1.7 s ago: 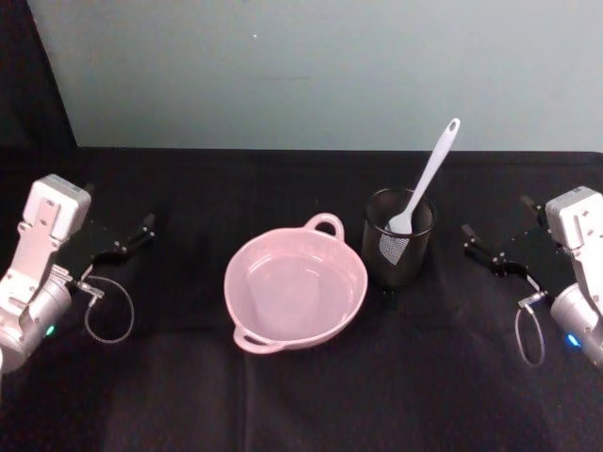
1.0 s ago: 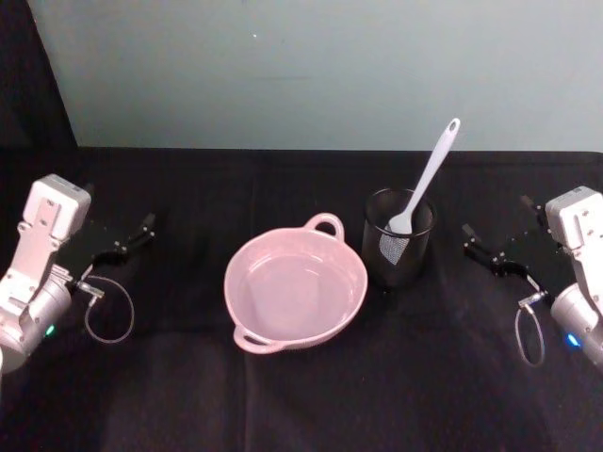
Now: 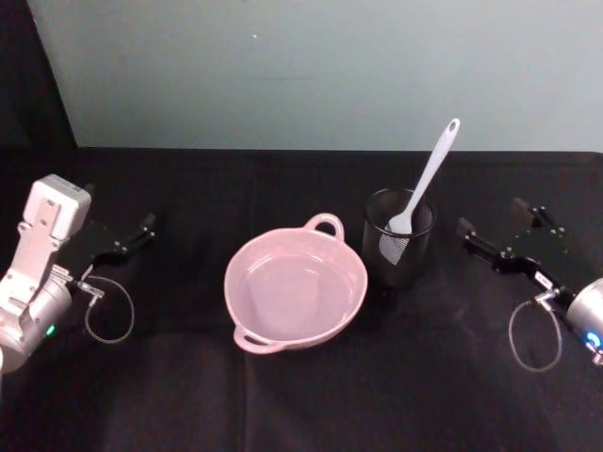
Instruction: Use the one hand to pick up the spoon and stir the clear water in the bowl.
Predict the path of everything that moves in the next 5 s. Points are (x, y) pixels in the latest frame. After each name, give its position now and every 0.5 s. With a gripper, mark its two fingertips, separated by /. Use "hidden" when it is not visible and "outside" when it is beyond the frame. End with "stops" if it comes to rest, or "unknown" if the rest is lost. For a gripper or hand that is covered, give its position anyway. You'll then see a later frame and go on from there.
light grey silicone spatula: (417, 196) (417, 196) (417, 196) (417, 196) (417, 196) (417, 196) (417, 196) (418, 193) (420, 169) (399, 158) (378, 147)
robot's right gripper: (461, 227)/(513, 205) (448, 203)/(492, 198) (435, 176)/(475, 180) (421, 155)/(464, 155) (410, 147)/(453, 146) (414, 147)/(448, 146) (425, 147)/(439, 147) (430, 148)/(436, 148) (432, 120)/(439, 119) (433, 89)/(440, 86) (426, 70)/(433, 66)

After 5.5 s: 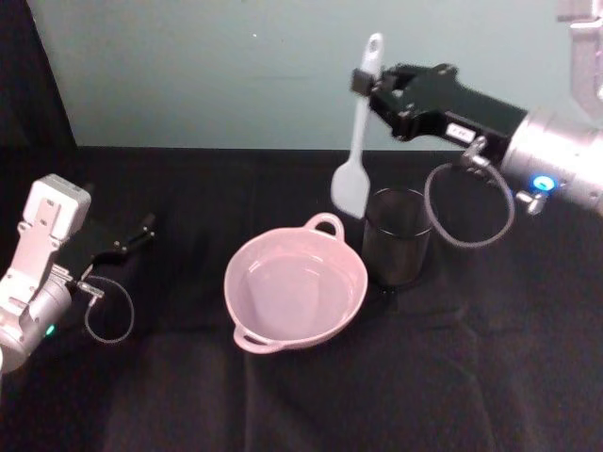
light grey silicone spatula: (357, 136) (318, 182) (301, 216) (301, 234) (291, 240) (275, 239) (268, 232) (289, 234) (299, 245) (270, 260) (269, 230)
robot's right gripper: (353, 83)/(359, 77) (306, 141)/(311, 135) (291, 175)/(295, 169) (290, 199)/(295, 192) (277, 218)/(281, 211) (250, 222)/(254, 215) (252, 197)/(257, 190) (285, 192)/(289, 186) (291, 210)/(295, 203) (257, 228)/(260, 221) (255, 189)/(260, 183)

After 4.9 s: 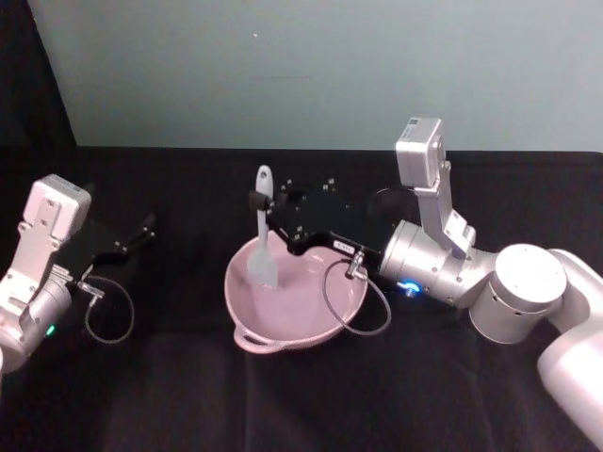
light grey silicone spatula: (263, 233) (294, 220) (290, 236) (276, 260) (270, 246) (292, 228) (294, 239) (273, 258) (265, 232) (301, 219) (301, 254)
robot's right gripper: (252, 198)/(256, 191) (281, 180)/(286, 174) (300, 205)/(304, 198) (271, 237)/(275, 230) (249, 215)/(254, 208) (280, 190)/(285, 183) (297, 215)/(301, 207) (263, 230)/(267, 223) (251, 197)/(256, 190) (288, 186)/(293, 180) (289, 218)/(293, 211)

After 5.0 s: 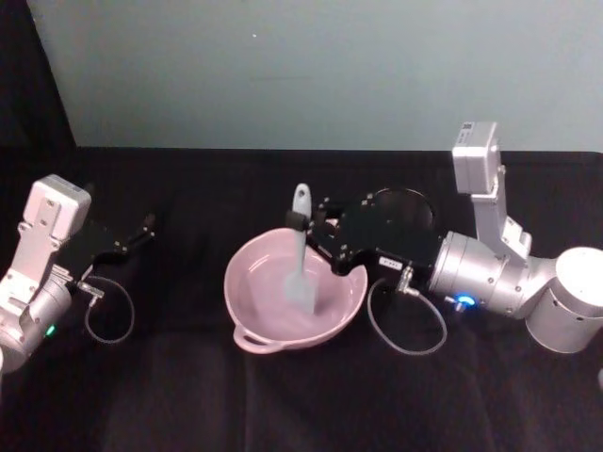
light grey silicone spatula: (301, 254) (302, 237) (304, 220) (314, 235) (289, 268) (272, 255) (297, 226) (297, 244) (299, 225) (322, 190) (355, 153)
robot's right gripper: (289, 218)/(293, 211) (262, 212)/(267, 205) (286, 181)/(292, 175) (306, 198)/(311, 192) (276, 239)/(280, 232) (254, 218)/(259, 211) (284, 191)/(290, 185) (287, 211)/(292, 204) (290, 188)/(296, 182) (312, 151)/(318, 145) (355, 99)/(361, 93)

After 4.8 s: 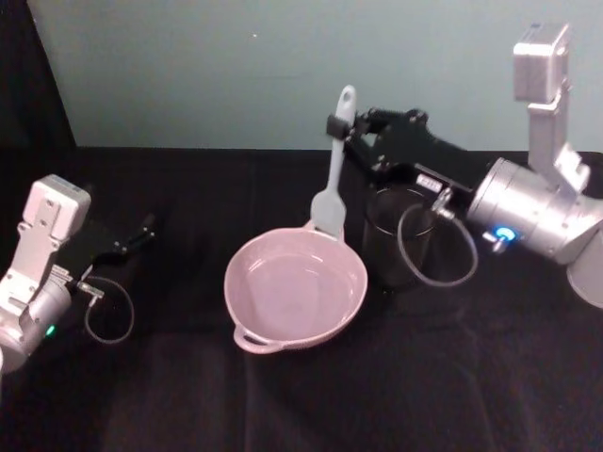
light grey silicone spatula: (335, 169) (384, 129) (416, 129) (414, 152) (408, 183) (412, 191) (417, 197) (423, 201) (425, 199) stops
robot's right gripper: (331, 124)/(337, 118) (387, 79)/(393, 74) (422, 79)/(428, 75) (417, 104)/(423, 101) (411, 136)/(417, 133) (417, 147)/(422, 145) (430, 148)/(435, 147) (435, 157)/(440, 156) (431, 163)/(437, 162) (424, 164)/(439, 164) (414, 163)/(448, 162)

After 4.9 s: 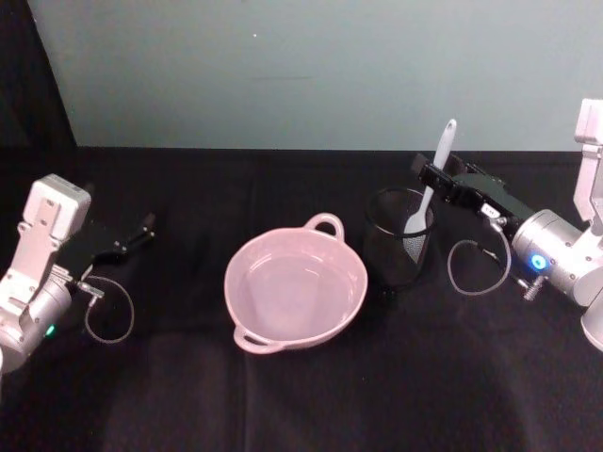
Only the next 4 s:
robot's right gripper: (416, 163)/(446, 162) (412, 163)/(453, 161) (421, 156)/(464, 154) (440, 170)/(485, 163) (473, 178)/(524, 167) (502, 178)/(556, 168) stops

